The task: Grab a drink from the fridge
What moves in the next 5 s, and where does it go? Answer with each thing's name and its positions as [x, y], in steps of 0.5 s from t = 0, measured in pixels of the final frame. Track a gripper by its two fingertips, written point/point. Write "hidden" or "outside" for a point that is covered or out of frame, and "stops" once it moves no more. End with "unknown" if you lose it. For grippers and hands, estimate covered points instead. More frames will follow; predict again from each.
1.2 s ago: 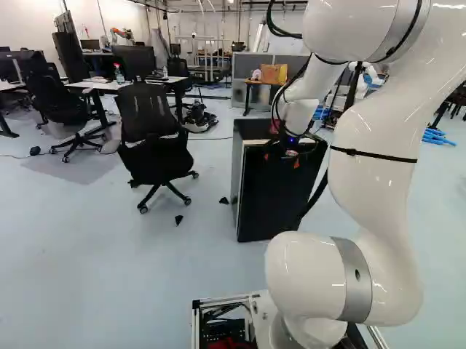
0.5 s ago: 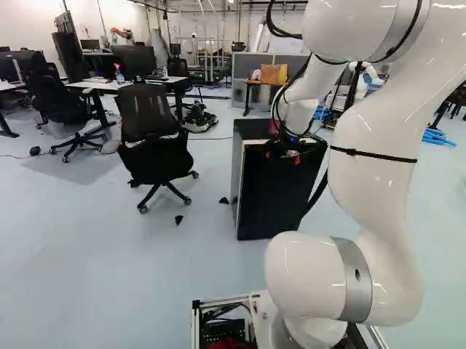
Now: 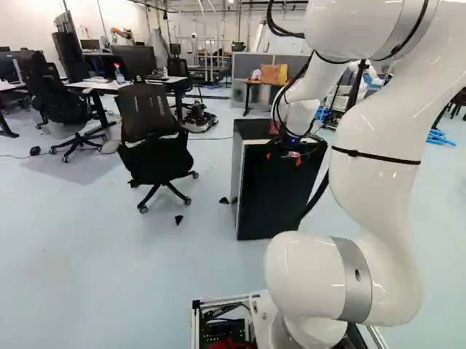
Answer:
robot's right gripper: [268, 158]/[295, 164] [269, 161]/[297, 167] [271, 159]/[299, 165] [272, 151]/[300, 157] [273, 141]/[301, 147] [273, 133]/[301, 137] [272, 129]/[298, 130] [269, 126]/[295, 125] [266, 126]/[291, 123] [266, 126]/[290, 124] [264, 124]/[287, 122]

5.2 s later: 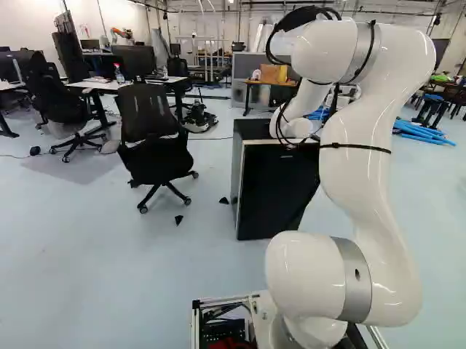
robot's right gripper: [264, 124]/[287, 122] [264, 123]/[287, 123] [268, 123]/[281, 123] [271, 120]/[280, 120] [272, 115]/[281, 115] [270, 115]/[280, 115] [267, 116]/[277, 116] [262, 119]/[272, 119] [256, 127]/[266, 127] [252, 138]/[263, 138] [250, 149]/[262, 148]

